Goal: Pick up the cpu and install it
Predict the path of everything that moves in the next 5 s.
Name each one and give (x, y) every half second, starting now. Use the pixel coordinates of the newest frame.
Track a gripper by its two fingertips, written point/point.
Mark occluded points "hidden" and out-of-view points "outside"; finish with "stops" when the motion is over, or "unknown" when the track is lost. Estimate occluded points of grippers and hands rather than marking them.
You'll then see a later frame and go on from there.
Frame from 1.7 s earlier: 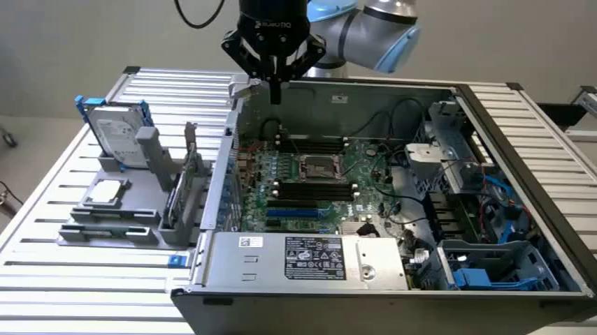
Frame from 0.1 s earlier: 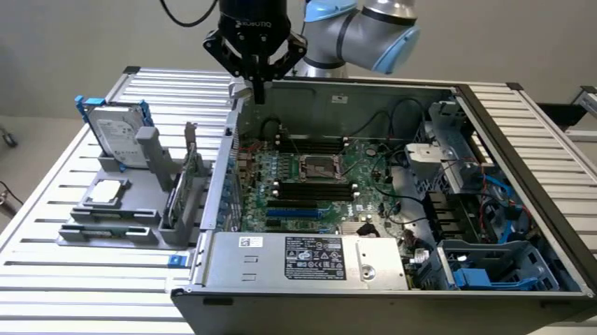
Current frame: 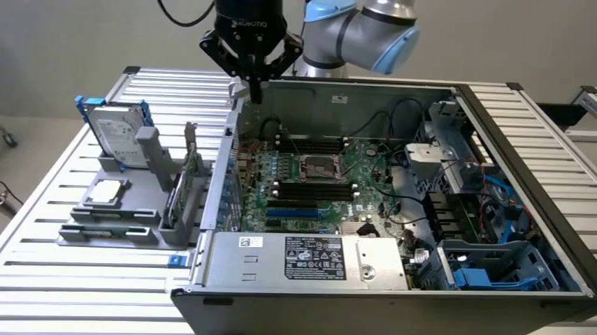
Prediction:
gripper: (257, 101)/(257, 101) (242, 101)/(241, 101) (226, 101)/(226, 101) (211, 102)/(211, 102) (196, 102)/(196, 102) (181, 103)/(181, 103) (166, 105)/(166, 105) (151, 106)/(151, 106) (137, 109)/(136, 109) (122, 111)/(122, 111) (109, 115)/(108, 115)

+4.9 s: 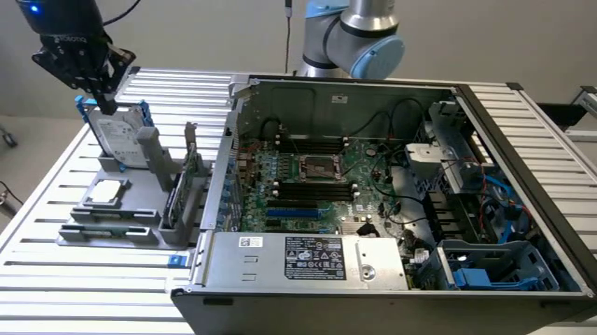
gripper: (111, 114)/(111, 114) (98, 118)/(98, 118) (87, 121)/(87, 121) (87, 122)/(86, 122) (93, 123)/(80, 122) (100, 127)/(76, 126) (101, 133)/(77, 132) (104, 139)/(75, 138) (106, 144)/(74, 143) (107, 149)/(74, 148) (108, 152)/(75, 152)

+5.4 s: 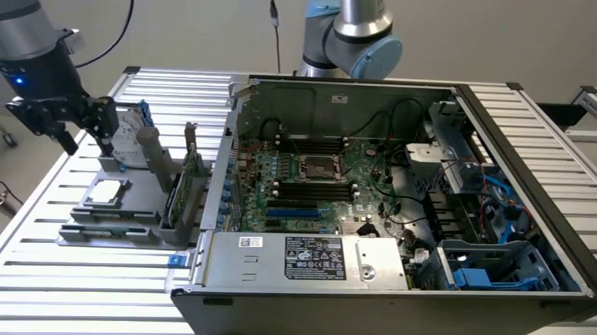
gripper: (109, 154)/(77, 154) (111, 158)/(79, 158) (113, 163)/(81, 162) (115, 167)/(83, 167) (116, 171)/(85, 171) (117, 177)/(86, 176) (119, 181)/(88, 181) (120, 185)/(89, 185) stops

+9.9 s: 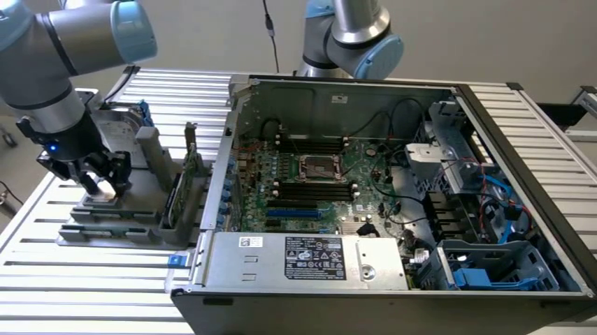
square silver CPU: (104, 191) (104, 191) (104, 189) (101, 185) (95, 177) (89, 169) (84, 160) (79, 151) (81, 141) (85, 132) (93, 125)
gripper: (121, 193)/(96, 193) (121, 193)/(96, 192) (121, 192)/(96, 192) (118, 187)/(92, 187) (113, 180)/(87, 179) (108, 171)/(81, 170) (103, 162)/(75, 161) (98, 152)/(70, 151) (99, 142)/(70, 141) (104, 134)/(73, 132) (113, 128)/(83, 127)

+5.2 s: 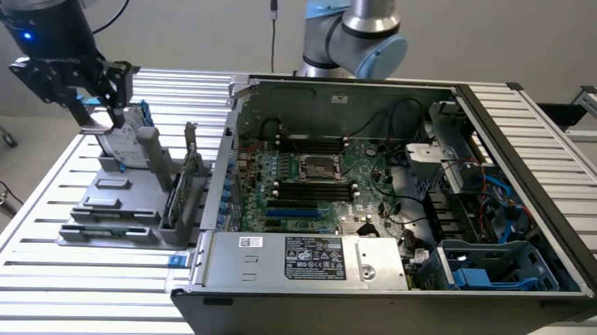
square silver CPU: (99, 124) (112, 120) (127, 118) (143, 117) (158, 116) (172, 114) (185, 109) (199, 105) (215, 103) (231, 102) (247, 102)
gripper: (119, 127)/(88, 125) (133, 123)/(101, 122) (147, 121)/(116, 120) (162, 120)/(131, 119) (177, 120)/(147, 118) (192, 117)/(161, 116) (204, 112)/(173, 111) (217, 108)/(186, 106) (232, 105)/(201, 104) (248, 105)/(217, 104) (264, 105)/(233, 104)

